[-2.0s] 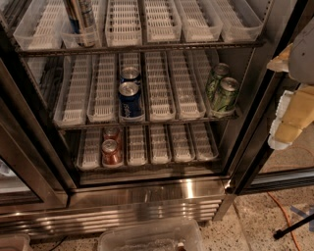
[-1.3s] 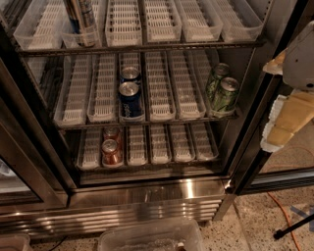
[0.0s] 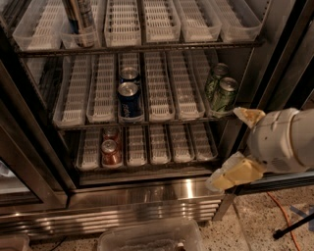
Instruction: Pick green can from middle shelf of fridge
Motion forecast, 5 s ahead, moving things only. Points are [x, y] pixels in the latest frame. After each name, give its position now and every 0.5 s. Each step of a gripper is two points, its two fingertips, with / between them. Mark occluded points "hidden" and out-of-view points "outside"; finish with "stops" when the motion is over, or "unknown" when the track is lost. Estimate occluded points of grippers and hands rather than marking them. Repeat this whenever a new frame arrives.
robot gripper: [209, 185]/[235, 111] [206, 178]/[241, 108] [204, 177]/[240, 107] [193, 176]/[234, 112] [184, 172]/[231, 118] [177, 167]/[230, 122] [170, 161]/[228, 127] [170, 159]/[229, 126] [172, 152]/[233, 119] [171, 148]/[232, 118] [169, 146]/[231, 121]

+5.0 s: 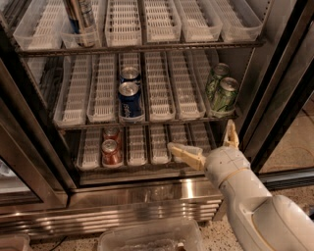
robot gripper: [169, 146]/[231, 121] [168, 145]/[229, 122] [171, 141]/[232, 121] [176, 136]/[236, 120] [181, 131]/[240, 118] [187, 127]/[248, 118] [193, 123]/[257, 118] [206, 118]/[242, 114] [212, 115]/[235, 113] [212, 115]/[235, 113] [209, 116]/[239, 113]

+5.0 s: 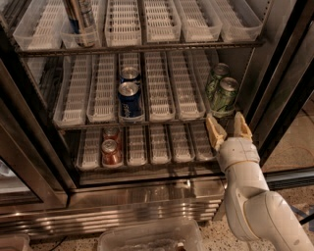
green can: [225, 96] [225, 96] [225, 96] [225, 96] [225, 96] [225, 96] [224, 96] [224, 95] [225, 93] [226, 90] [229, 86]
robot gripper: [209, 116]/[239, 113] [207, 116]/[240, 113] [204, 115]/[240, 112] [203, 113]/[240, 109] [208, 105]/[239, 103] [205, 99]/[239, 98] [209, 97]/[238, 97] [210, 96]/[238, 96] [210, 94]/[240, 94] [210, 91]/[241, 91] [212, 86]/[244, 85]

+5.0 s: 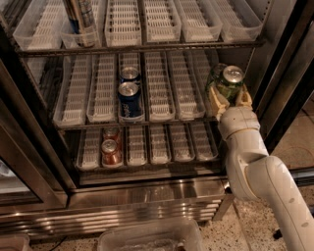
green can: [229, 86] [230, 84] [230, 88] [227, 95] [224, 104] [221, 111] [218, 115] [206, 118] [199, 127] [195, 139] [190, 151]
green can: [217, 81] [218, 84] [220, 88] [224, 95] stops
robot gripper: [212, 86]/[244, 85] [213, 86]/[246, 83] [212, 93]/[246, 88] [210, 104]/[243, 94] [209, 116]/[240, 101] [207, 126]/[237, 106] [204, 129]/[234, 109] [194, 135]/[221, 110] [188, 146]/[213, 116] [184, 159]/[208, 126] [180, 173]/[202, 136]

